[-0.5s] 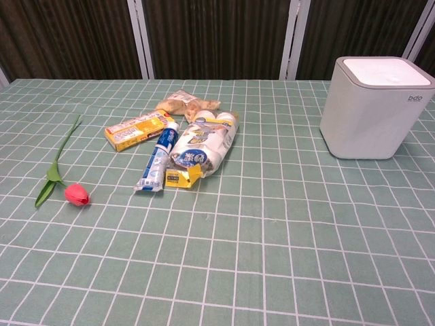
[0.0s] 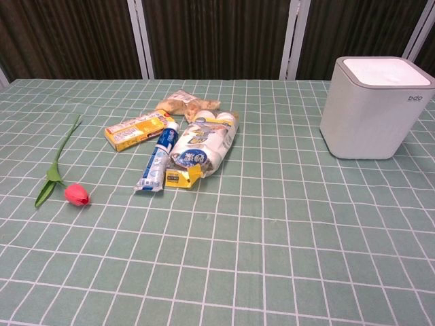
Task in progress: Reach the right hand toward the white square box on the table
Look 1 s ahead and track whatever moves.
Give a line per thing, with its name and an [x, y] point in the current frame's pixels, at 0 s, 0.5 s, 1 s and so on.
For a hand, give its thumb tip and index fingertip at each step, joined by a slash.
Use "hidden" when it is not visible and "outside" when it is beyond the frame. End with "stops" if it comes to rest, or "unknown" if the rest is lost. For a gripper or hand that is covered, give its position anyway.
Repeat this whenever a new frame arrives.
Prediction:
black five-fingered robot hand: outside [414, 107]/[385, 73] [403, 116]/[374, 78]

